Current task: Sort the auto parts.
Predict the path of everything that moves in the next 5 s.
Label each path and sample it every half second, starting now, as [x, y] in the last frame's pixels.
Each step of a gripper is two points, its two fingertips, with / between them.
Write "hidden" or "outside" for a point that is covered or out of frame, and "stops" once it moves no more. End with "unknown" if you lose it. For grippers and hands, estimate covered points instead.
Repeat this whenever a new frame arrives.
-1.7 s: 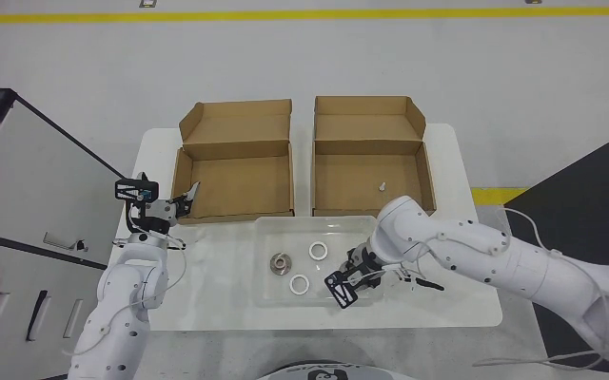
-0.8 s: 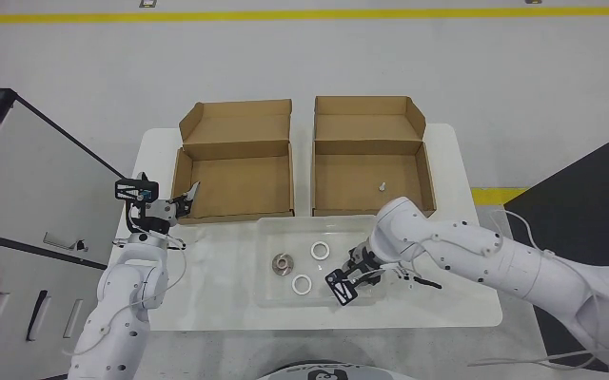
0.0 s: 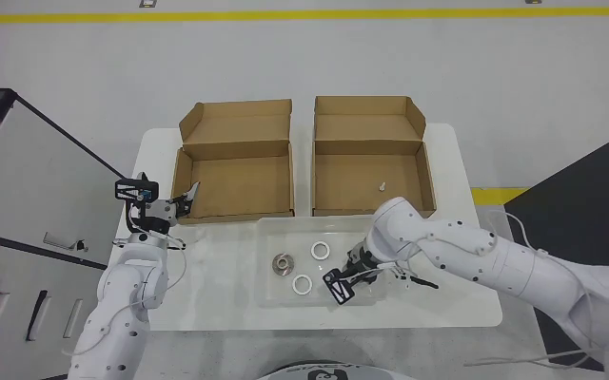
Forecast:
small silver bolt: hidden hidden [339, 242] [341, 234] [353, 237] [365, 235] [376, 232] [386, 223] [424, 217] [469, 229] [469, 243]
robot's right gripper: [351, 277]/[351, 277] [349, 271]/[349, 270] [341, 255]/[340, 254] [341, 232]/[340, 231] [356, 235]/[356, 234] [374, 233]/[374, 232] [387, 227]/[387, 225] [387, 226]/[387, 224] [432, 208]/[432, 206] [492, 219]/[492, 217] [482, 235]/[482, 233]

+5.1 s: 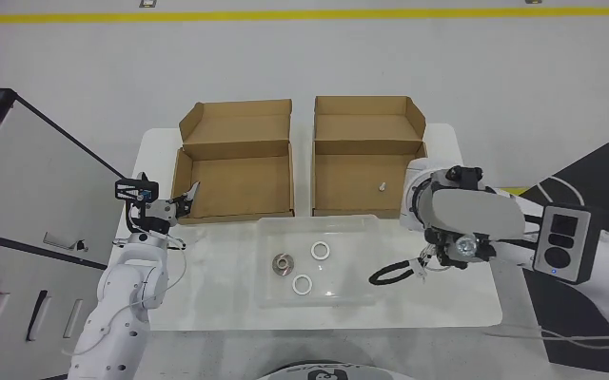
small silver bolt: [466, 246] [421, 235] [461, 225] [514, 222] [462, 238] [471, 238] [469, 245] [447, 214] [424, 184] [402, 153] [336, 129]
robot's right gripper: [482, 235]/[482, 233] [429, 228]/[430, 226] [463, 218]/[463, 216] [539, 208]/[539, 206] [477, 231]/[477, 229] [485, 232]/[485, 229] [485, 238]/[485, 236] [473, 244]/[473, 242] [473, 244]/[473, 242] [414, 151]/[414, 148] [333, 122]/[332, 120]

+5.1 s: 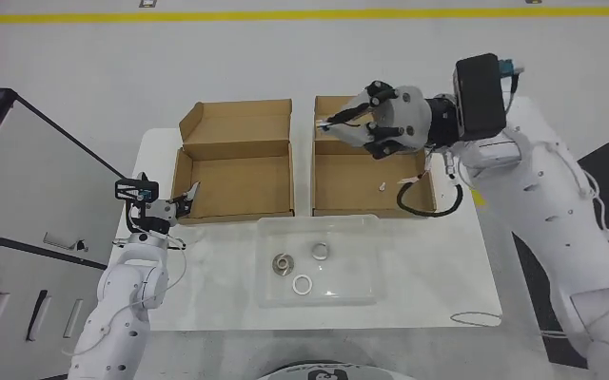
small silver bolt: [323, 124] [309, 138] [324, 171] hidden hidden hidden hidden hidden hidden hidden hidden
robot's right gripper: [323, 124]/[323, 123] [309, 137]/[308, 136] [322, 171]/[322, 170] [346, 172]/[346, 172] [369, 170]/[368, 169] [371, 169]/[371, 168] [380, 157]/[380, 156] [369, 162]/[369, 161] [360, 173]/[361, 173] [360, 177]/[360, 176] [364, 181]/[364, 181]

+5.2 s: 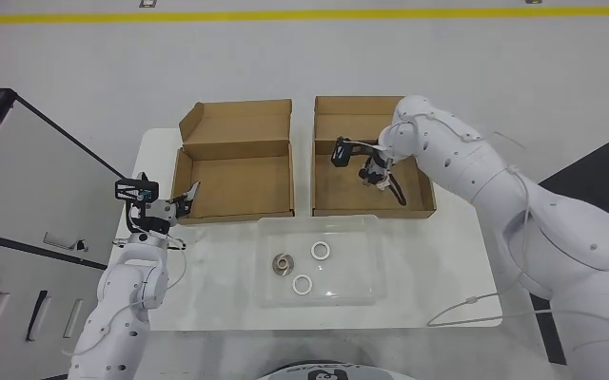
robot's right gripper: [365, 182]/[366, 181] [365, 184]/[365, 183] [363, 187]/[363, 187] [361, 189]/[361, 189] [360, 196]/[363, 175] [357, 183]/[360, 139] [353, 173]/[352, 125] [358, 188]/[350, 132] [372, 207]/[361, 145] [402, 220]/[389, 153] [417, 223]/[402, 154]

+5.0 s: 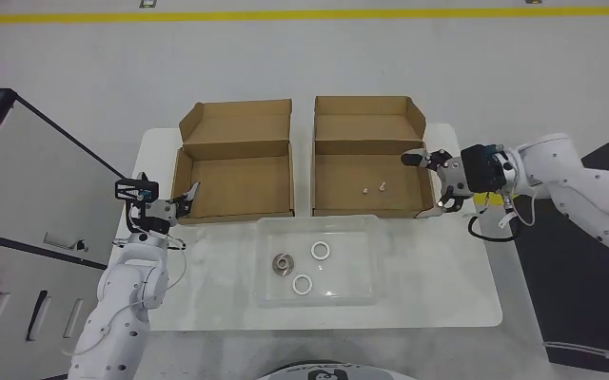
robot's left gripper: [141, 177]/[202, 185] [141, 177]/[202, 185] [153, 159]/[216, 178] [213, 144]/[265, 185] [244, 162]/[284, 213] [248, 162]/[286, 215] [290, 188]/[314, 252] [305, 205]/[315, 270] [307, 226]/[309, 293] [317, 233]/[317, 290] [328, 241]/[326, 281]

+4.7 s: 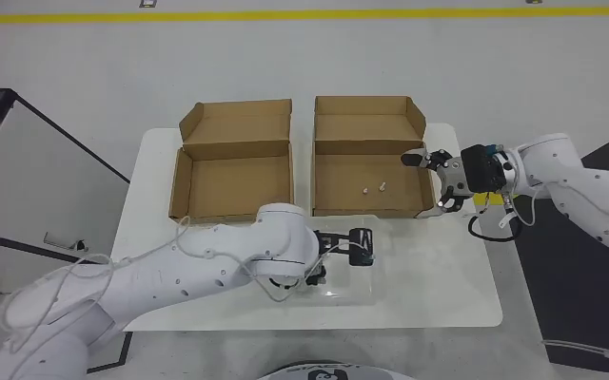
white ring: [321, 251] hidden hidden hidden hidden hidden hidden hidden hidden [325, 251] [323, 229]
robot's left gripper: [322, 237]/[320, 289] [331, 237]/[329, 273] [328, 235]/[326, 261] [322, 234]/[321, 257] [321, 234]/[319, 261] [322, 238]/[319, 268] [321, 242]/[319, 266] [322, 245]/[320, 263] [321, 249]/[321, 261] [326, 244]/[326, 245] [321, 221]/[321, 222]

